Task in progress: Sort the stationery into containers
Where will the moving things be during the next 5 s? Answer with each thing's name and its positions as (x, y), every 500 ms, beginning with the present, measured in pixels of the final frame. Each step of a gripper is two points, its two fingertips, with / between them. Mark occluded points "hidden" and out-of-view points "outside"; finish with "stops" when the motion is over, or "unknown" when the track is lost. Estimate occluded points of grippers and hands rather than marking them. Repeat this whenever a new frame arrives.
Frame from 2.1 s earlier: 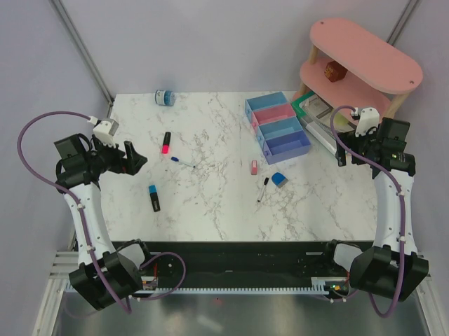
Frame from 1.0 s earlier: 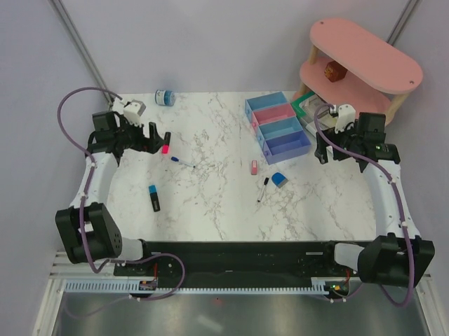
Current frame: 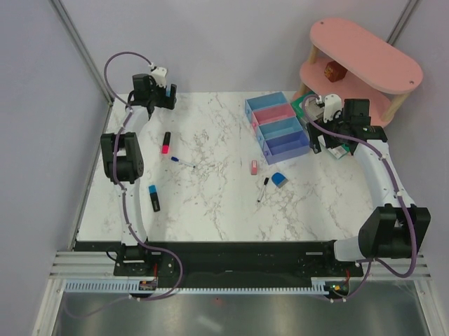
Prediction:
robot's left gripper: (157, 95)/(176, 100) (155, 92)/(174, 96) (151, 88)/(170, 91) (153, 89)/(171, 92) (157, 94)/(175, 98) (159, 93)/(177, 99) (158, 94)/(175, 102) (154, 99)/(171, 107) (156, 97)/(169, 104) (160, 97)/(172, 104) (166, 108)/(177, 116)
robot's right gripper: (311, 145)/(332, 135) (311, 145)/(332, 136) (311, 146)/(333, 136) (311, 143)/(333, 134) (311, 142)/(333, 132) (312, 141)/(333, 132) (312, 141)/(333, 131) (312, 138)/(334, 129) (312, 137)/(334, 127) (311, 137)/(333, 128) (297, 136)/(316, 127)

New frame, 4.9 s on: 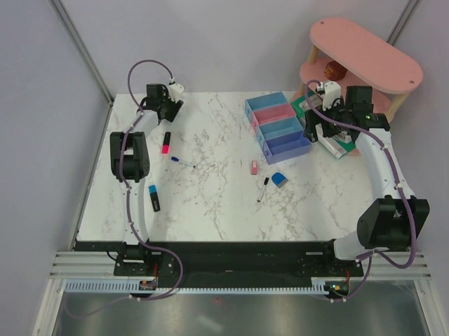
blue round jar: hidden hidden hidden (168, 112) (166, 114) (165, 121) (162, 122) (160, 124) stops
blue, pink and purple four-bin organizer: (277, 127) (277, 127) (277, 126) (276, 126) (276, 126) (271, 128) (253, 141) (242, 145) stops
robot's left gripper: (163, 106)/(175, 114) (163, 92)/(176, 101) (157, 96)/(171, 107) (157, 109)/(171, 119) (153, 111)/(167, 121) (151, 121)/(166, 131) (146, 121)/(162, 131) (144, 122)/(160, 132) (146, 126)/(162, 136) stops
robot's right gripper: (304, 135)/(324, 125) (281, 120)/(299, 119) (259, 119)/(276, 120) (242, 108)/(260, 104) (234, 113)/(250, 106) (220, 124)/(235, 114) (199, 155)/(210, 141) (195, 174)/(205, 158) (223, 128)/(241, 115) (247, 136)/(264, 127) (249, 143)/(266, 135)

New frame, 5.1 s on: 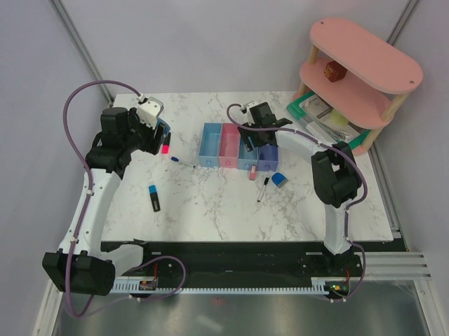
blue round jar: (162, 127) (162, 127) (163, 128) (171, 141) (189, 151) (204, 153) (211, 152) (215, 148) stops
robot's left gripper: (147, 129)/(163, 138) (147, 129)/(163, 138) (148, 129)/(164, 138) (156, 140)/(171, 151) (178, 139)/(189, 156) (198, 147)/(205, 166) (205, 144)/(211, 163) (209, 140)/(215, 159) stops
robot's right gripper: (249, 147)/(265, 139) (248, 138)/(264, 130) (247, 136)/(263, 128) (244, 128)/(260, 114) (227, 148)/(230, 138) (228, 146)/(223, 141) (227, 147)/(223, 141) (221, 152)/(218, 146) stops

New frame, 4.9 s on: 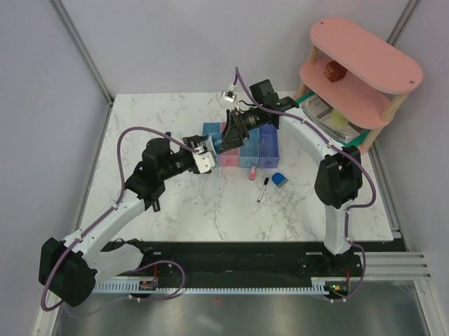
blue round jar: (215, 144) (215, 146) (214, 145) (214, 145) (232, 137) (258, 130) (274, 128) (269, 134) (267, 136) stops
robot's left gripper: (209, 136)/(216, 155) (209, 138)/(216, 156) (208, 137)/(215, 155) (207, 137)/(214, 155) (196, 139)/(207, 164) (178, 136)/(194, 158) (170, 134)/(188, 154) (167, 133)/(186, 153) (166, 133)/(185, 152) (167, 134)/(186, 154) (166, 136)/(185, 156)
robot's right gripper: (219, 151)/(217, 146) (219, 149)/(218, 143) (218, 146)/(217, 142) (218, 145)/(217, 141) (242, 124)/(248, 121) (265, 126)/(276, 117) (270, 133)/(280, 123) (264, 141)/(274, 130) (263, 139)/(273, 128) (261, 139)/(273, 124) (262, 134)/(276, 120)

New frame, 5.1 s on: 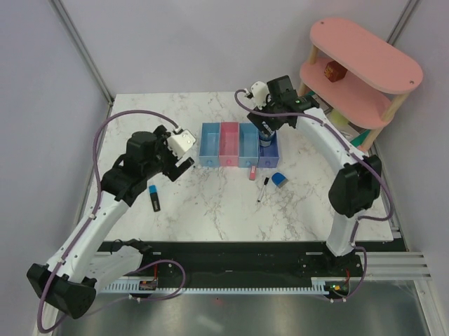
pink eraser: (253, 173) (253, 173) (252, 173) (252, 173) (250, 172) (249, 172) (250, 171) (248, 156) (245, 128) (247, 122) (244, 120)
robot's left gripper: (166, 142)/(184, 162) (164, 141)/(177, 162) (165, 140)/(173, 162) (167, 141)/(173, 163) (166, 143)/(172, 164) (169, 148)/(173, 169) (169, 147)/(173, 168) (162, 137)/(167, 157) (171, 139)/(170, 159) (176, 150)/(171, 167) (177, 148)/(171, 161)
robot's right gripper: (261, 133)/(275, 118) (258, 181)/(269, 168) (252, 187)/(263, 177) (244, 182)/(256, 173) (244, 180)/(255, 172) (245, 175)/(255, 168) (247, 172)/(251, 169) (244, 156)/(247, 153) (243, 125)/(246, 122) (247, 123)/(250, 119) (243, 121)/(245, 117)

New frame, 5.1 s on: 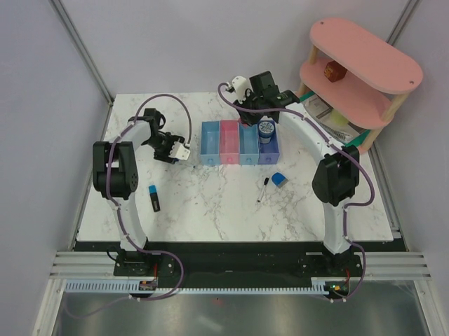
pink eraser: (243, 120) (244, 127) (246, 132) (247, 134) stops
white marker with blue cap: (183, 162) (183, 163) (182, 164) (182, 166) (183, 167) (186, 155) (196, 139) (213, 131) (215, 136) stops
robot's left gripper: (177, 149)/(172, 162) (181, 158)/(175, 169) (180, 164)/(177, 170) (178, 168)/(178, 168) (181, 169)/(181, 169) (183, 158)/(183, 158) (193, 141)/(193, 141) (217, 135)/(217, 135) (215, 139)/(215, 139) stops
robot's right gripper: (243, 121)/(245, 118) (242, 130)/(245, 127) (246, 131)/(249, 128) (246, 137)/(249, 134) (243, 138)/(251, 130) (246, 128)/(257, 118) (257, 166)/(267, 157) (257, 186)/(267, 177) (259, 190)/(269, 182) (258, 191)/(268, 184) (257, 186)/(266, 180)

